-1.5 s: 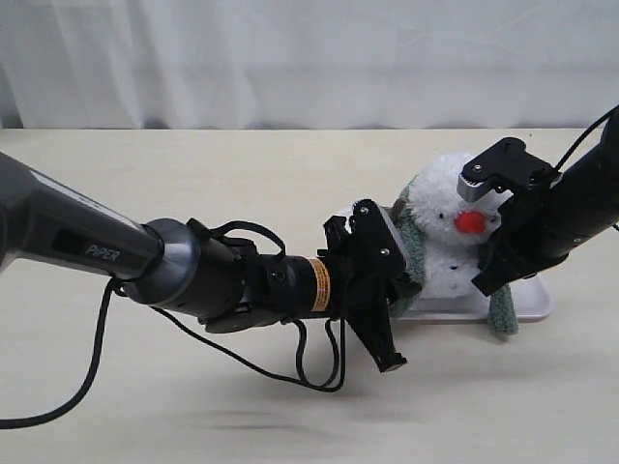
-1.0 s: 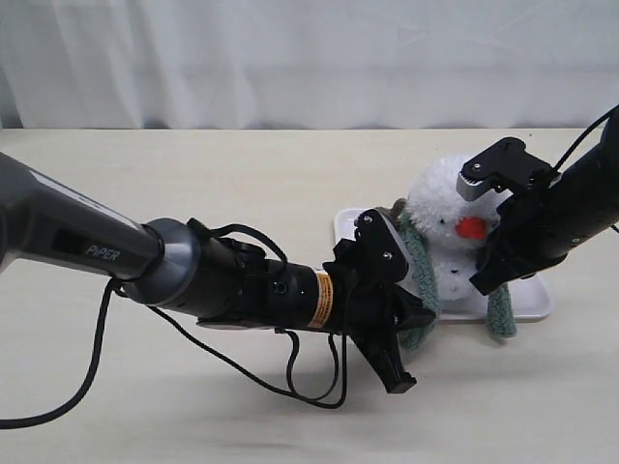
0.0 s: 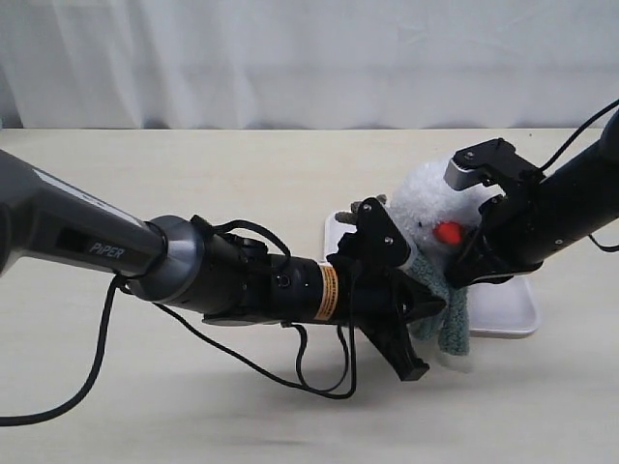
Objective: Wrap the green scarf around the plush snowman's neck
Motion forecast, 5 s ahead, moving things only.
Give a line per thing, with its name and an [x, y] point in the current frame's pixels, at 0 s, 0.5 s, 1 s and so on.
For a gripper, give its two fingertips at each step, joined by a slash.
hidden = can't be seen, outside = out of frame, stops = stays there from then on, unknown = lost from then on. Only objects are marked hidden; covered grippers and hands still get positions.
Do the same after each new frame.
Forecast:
robot's left gripper: [443, 308]/[443, 309] [412, 313]/[413, 314] [413, 313]/[414, 314] [433, 315]/[433, 316] [440, 326]/[440, 327] [430, 312]/[444, 342] [386, 302]/[409, 354] [371, 280]/[395, 333] [370, 269]/[377, 285] [382, 206]/[382, 206] [393, 148]/[393, 148]
robot's right gripper: [449, 277]/[451, 275] [437, 300]/[470, 284] [455, 316]/[497, 309] [456, 319]/[459, 319] [445, 316]/[448, 316] [432, 318]/[460, 317] [445, 305]/[491, 298] [470, 285]/[520, 275] [503, 230]/[524, 225] [537, 168]/[541, 166] outside

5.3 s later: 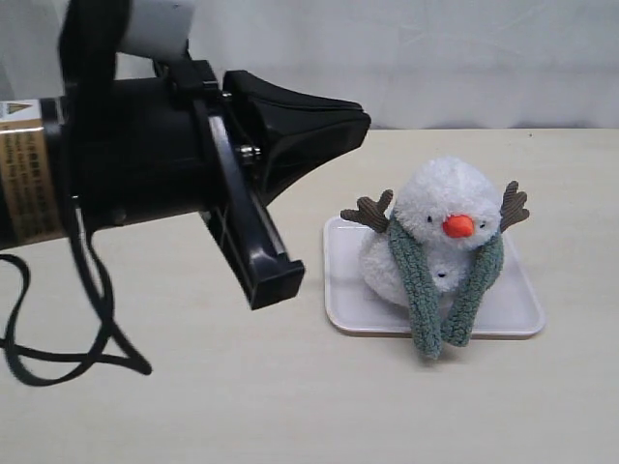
robot's left gripper: [361, 126]/[361, 126] [214, 122]/[214, 122] [9, 99]/[9, 99] outside outside outside outside outside stops

